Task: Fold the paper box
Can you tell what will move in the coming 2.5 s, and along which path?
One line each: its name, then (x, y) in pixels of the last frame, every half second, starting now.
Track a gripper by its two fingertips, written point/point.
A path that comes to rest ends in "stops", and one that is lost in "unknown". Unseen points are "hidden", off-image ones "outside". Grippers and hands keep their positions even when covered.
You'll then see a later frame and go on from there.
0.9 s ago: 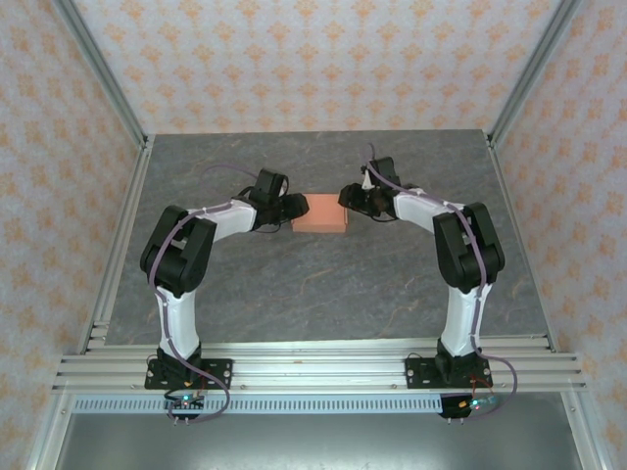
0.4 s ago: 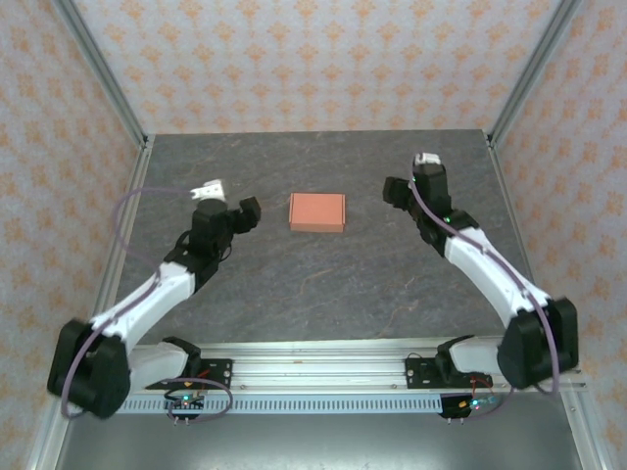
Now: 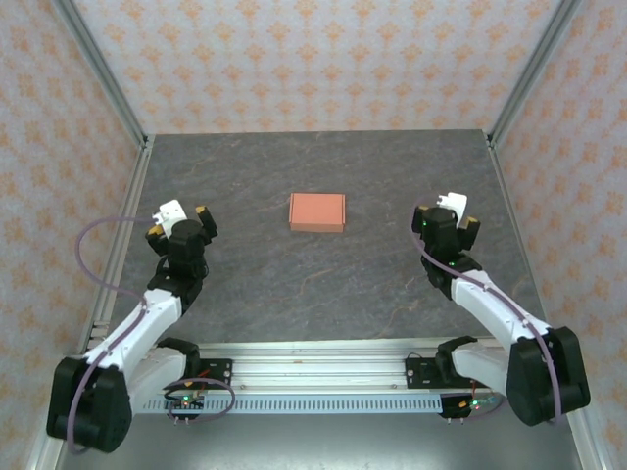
robot's left gripper: (161, 226)/(196, 211) (182, 225)/(216, 219) (189, 218)/(223, 214) stops
robot's right gripper: (430, 210)/(467, 219) (414, 217)/(449, 220) (422, 217)/(455, 224) stops

